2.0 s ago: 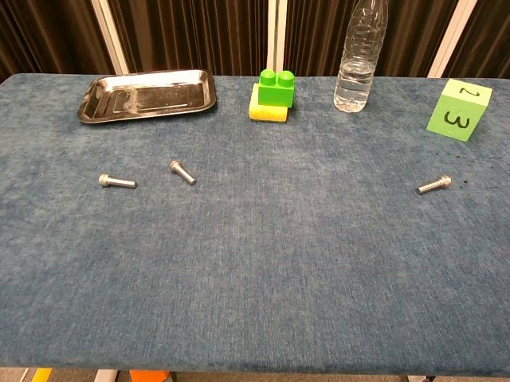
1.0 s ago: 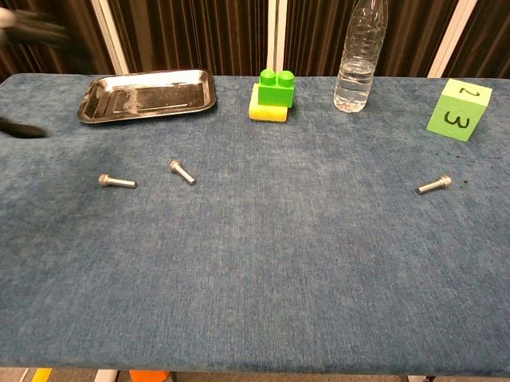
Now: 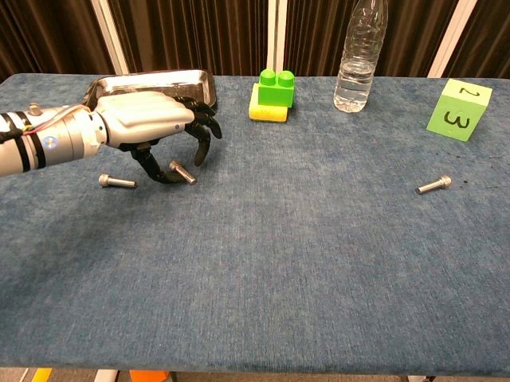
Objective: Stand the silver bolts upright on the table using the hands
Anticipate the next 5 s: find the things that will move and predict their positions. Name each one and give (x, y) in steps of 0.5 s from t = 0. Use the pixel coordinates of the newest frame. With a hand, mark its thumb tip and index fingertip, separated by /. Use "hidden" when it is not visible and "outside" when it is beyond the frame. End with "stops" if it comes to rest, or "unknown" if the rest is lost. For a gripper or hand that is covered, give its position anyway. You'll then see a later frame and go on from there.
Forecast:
silver bolt: (182, 172) (182, 172) (188, 171) (198, 159) (191, 154) stops
left robot hand: (182, 178)/(197, 165) (186, 182)/(196, 172) (194, 180)/(200, 175) (197, 158)/(202, 152) (188, 146)/(192, 142) (184, 146)/(194, 140) (133, 151)/(143, 142) (111, 179)/(114, 170) (123, 186)/(127, 178) (130, 188)/(133, 180) (135, 184)/(137, 176)

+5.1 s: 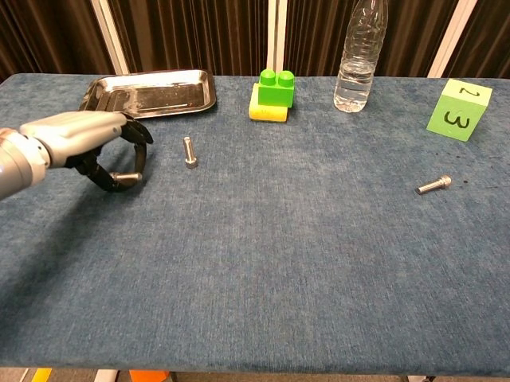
silver bolt: (125, 177) (127, 165) (125, 163) (120, 163) (117, 163) stops
left robot hand: (136, 182)/(138, 174) (132, 162)/(134, 156) (129, 157)/(130, 151) (119, 156)/(122, 150) (98, 149)/(104, 134) (68, 136)/(80, 108) outside outside outside outside outside
right robot hand: outside outside outside outside outside outside (497, 163)/(465, 138) (451, 179)/(432, 164) (434, 192)/(419, 178) (425, 196)/(412, 185) (423, 191)/(415, 186)

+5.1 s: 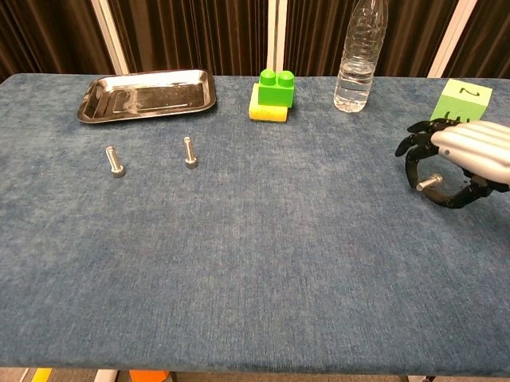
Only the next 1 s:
silver bolt: (430, 182) (418, 178) (413, 179)
right robot hand: (423, 190)/(415, 186) (427, 170)/(419, 167) (425, 168)/(415, 166)

